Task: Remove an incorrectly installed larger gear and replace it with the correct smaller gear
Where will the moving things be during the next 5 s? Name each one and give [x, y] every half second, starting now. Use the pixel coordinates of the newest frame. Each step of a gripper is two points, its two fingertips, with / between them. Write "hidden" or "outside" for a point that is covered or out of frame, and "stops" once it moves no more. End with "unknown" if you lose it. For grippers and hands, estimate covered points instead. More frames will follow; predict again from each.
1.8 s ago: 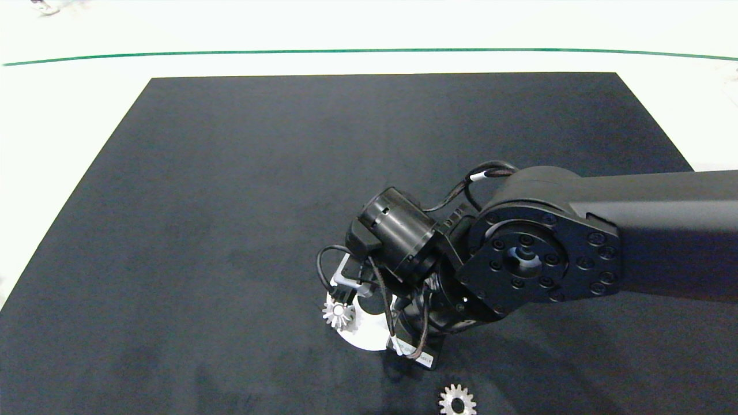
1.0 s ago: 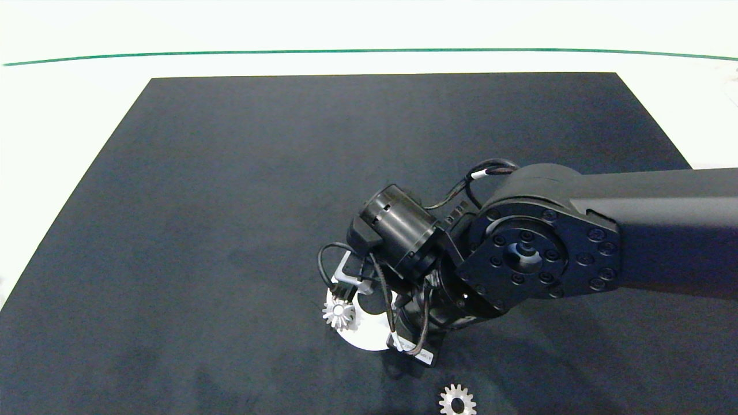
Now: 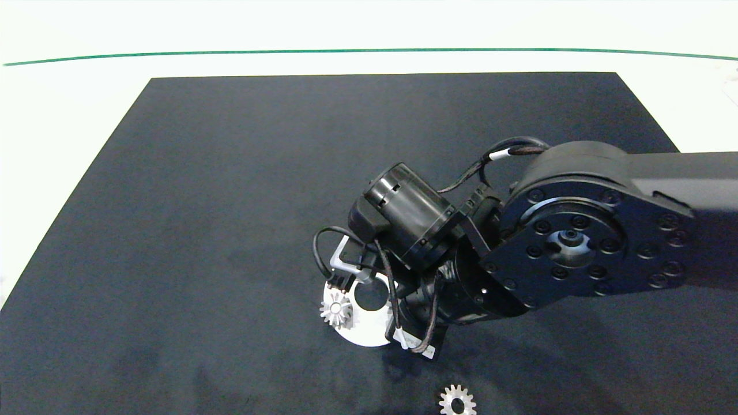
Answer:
larger silver gear: hidden [447, 292] [457, 297] [468, 303] [468, 309] [465, 314] [465, 317] [465, 318] [465, 318] [465, 318] hidden
robot's right gripper: [399, 311]/[406, 293] [437, 301]/[444, 281] [469, 301]/[477, 284] [467, 314]/[474, 297] [457, 321]/[465, 305] [455, 323]/[463, 307] [442, 349]/[473, 286] [452, 362]/[483, 287] [443, 411]/[473, 320] outside/[458, 346] outside/[463, 354]

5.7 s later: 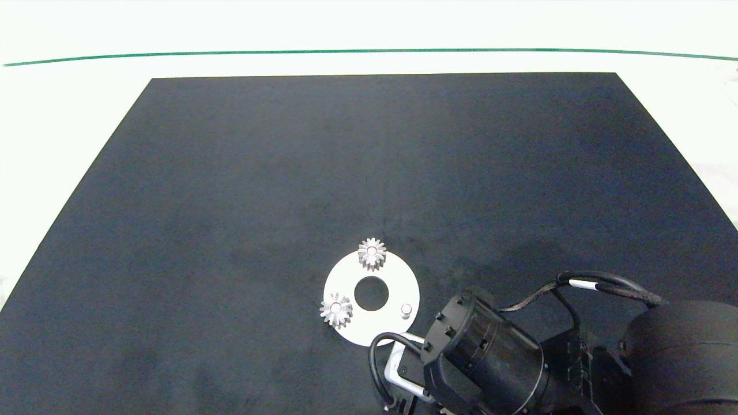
smaller silver gear: hidden hidden hidden hidden hidden [437, 341] [428, 322] [419, 304] [416, 305] [413, 307] [410, 308]
robot's right gripper: outside/[456, 364] outside/[455, 372] [446, 414]/[456, 378] [445, 408]/[451, 386] [446, 404]/[450, 390] [432, 352]/[438, 338] [427, 308]/[433, 295] [411, 304]/[417, 293] [407, 311]/[413, 299] stops

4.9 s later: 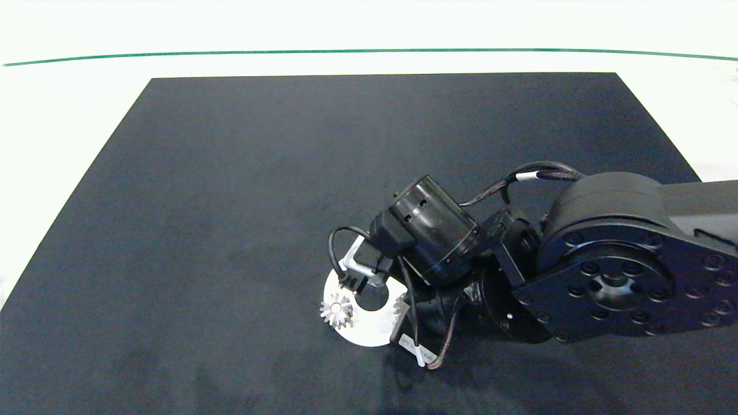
robot's right gripper: [403, 311]/[408, 300] [402, 311]/[407, 300] [399, 308]/[405, 297] [399, 310]/[405, 299] [401, 311]/[406, 300] [401, 309]/[407, 298] [402, 310]/[408, 300] [388, 343]/[423, 278] [400, 322]/[445, 259] [532, 287]/[604, 234] [733, 347]/outside

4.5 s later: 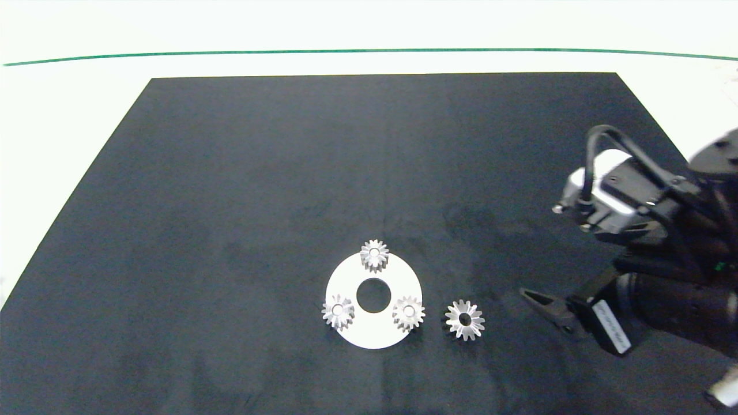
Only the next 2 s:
robot's right gripper: [543, 287]/[617, 235] outside outside outside outside

